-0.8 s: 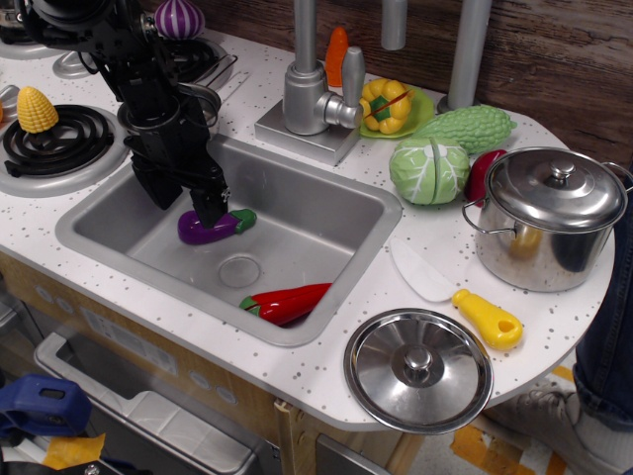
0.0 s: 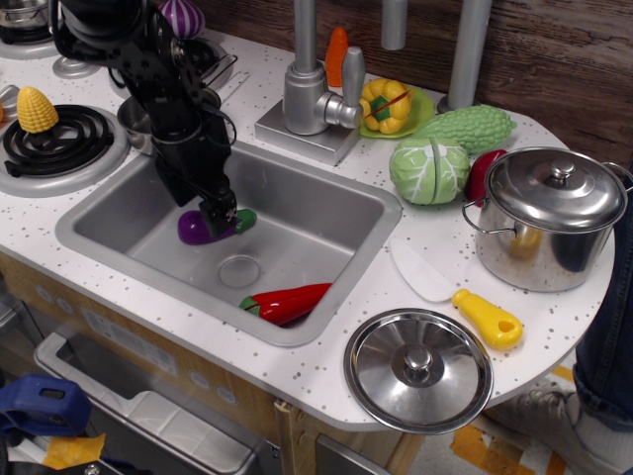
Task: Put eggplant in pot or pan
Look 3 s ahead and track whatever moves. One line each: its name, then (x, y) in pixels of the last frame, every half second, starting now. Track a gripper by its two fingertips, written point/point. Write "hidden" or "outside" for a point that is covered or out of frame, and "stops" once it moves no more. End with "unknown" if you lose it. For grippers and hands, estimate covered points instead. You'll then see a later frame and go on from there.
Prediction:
purple toy eggplant: (215, 226) (214, 228) (213, 230) (206, 226) (180, 196) (145, 116) (139, 65)
black robot gripper: (185, 204)/(220, 235) (195, 210)/(225, 238) (205, 217)/(229, 242) (208, 216)/(229, 239) (185, 188)/(204, 209) (156, 111)/(173, 131) (148, 65)/(162, 85)

